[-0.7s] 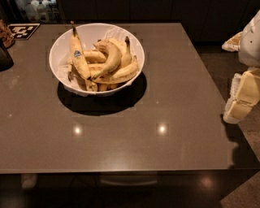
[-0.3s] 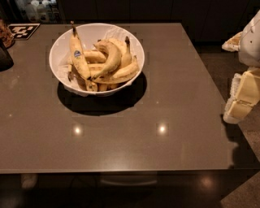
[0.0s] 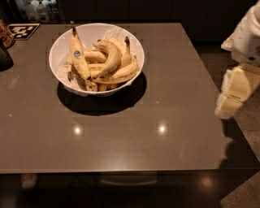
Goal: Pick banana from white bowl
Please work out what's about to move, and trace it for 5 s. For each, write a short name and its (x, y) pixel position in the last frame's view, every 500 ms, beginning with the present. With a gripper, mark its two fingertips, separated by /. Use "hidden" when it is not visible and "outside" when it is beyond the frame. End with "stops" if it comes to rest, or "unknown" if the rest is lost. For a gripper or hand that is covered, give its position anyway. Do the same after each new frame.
robot gripper: (222, 116)/(223, 47) (194, 102)/(202, 40) (164, 88)/(181, 31) (141, 76)/(162, 20) (126, 67)/(153, 16) (114, 59)/(146, 12) (104, 52)/(134, 11) (98, 49)/(125, 15) (97, 49)/(119, 21) (98, 52)/(117, 29) (100, 60)/(119, 37)

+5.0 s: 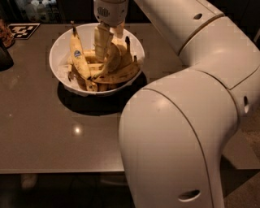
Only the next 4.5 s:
curved yellow banana: (111, 58) (111, 58) (113, 58) (115, 56) (117, 55) (119, 56) (121, 57) (128, 59) (133, 63) (139, 68)
banana with blue sticker: (79, 55) (79, 55) (76, 57) (72, 60) (68, 63) stops
robot gripper: (100, 60)/(119, 37) (101, 61)/(116, 42) (102, 58)/(115, 43) (103, 54)/(114, 43) (104, 50)/(113, 42) (107, 50)/(115, 42) (110, 51)/(119, 42) (119, 51)/(127, 43) (126, 54)/(133, 46) (132, 59)/(140, 51)

